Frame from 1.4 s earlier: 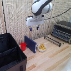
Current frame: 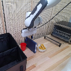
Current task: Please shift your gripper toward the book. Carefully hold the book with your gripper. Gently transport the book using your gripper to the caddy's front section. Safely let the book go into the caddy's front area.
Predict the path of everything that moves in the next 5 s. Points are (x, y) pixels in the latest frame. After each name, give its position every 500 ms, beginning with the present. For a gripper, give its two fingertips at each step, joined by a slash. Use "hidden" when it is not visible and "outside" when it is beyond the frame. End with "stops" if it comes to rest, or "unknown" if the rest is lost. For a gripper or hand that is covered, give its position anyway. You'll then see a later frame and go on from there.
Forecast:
dark blue book: (31, 44) (31, 44) (31, 44) (31, 44) (31, 41) (32, 35) (34, 28) (35, 23) (34, 21) (30, 21) (24, 23)
gripper: (32, 38)/(27, 40) (33, 41)/(28, 42) (33, 42)/(29, 43) (31, 42)/(30, 43) (32, 40)/(31, 40) (32, 33)/(30, 33) (34, 25)/(32, 25) (37, 19)/(35, 19) (36, 17)/(34, 17) (31, 17)/(29, 17) (26, 19)/(24, 19)

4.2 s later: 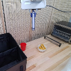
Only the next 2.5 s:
dark blue book: (33, 20) (28, 22) (22, 24) (17, 26) (12, 34) (8, 41)
gripper: (34, 17)/(32, 17) (29, 18)/(27, 18) (25, 20)/(23, 20) (20, 22)/(17, 21) (12, 28)/(10, 28) (6, 37)/(4, 36)

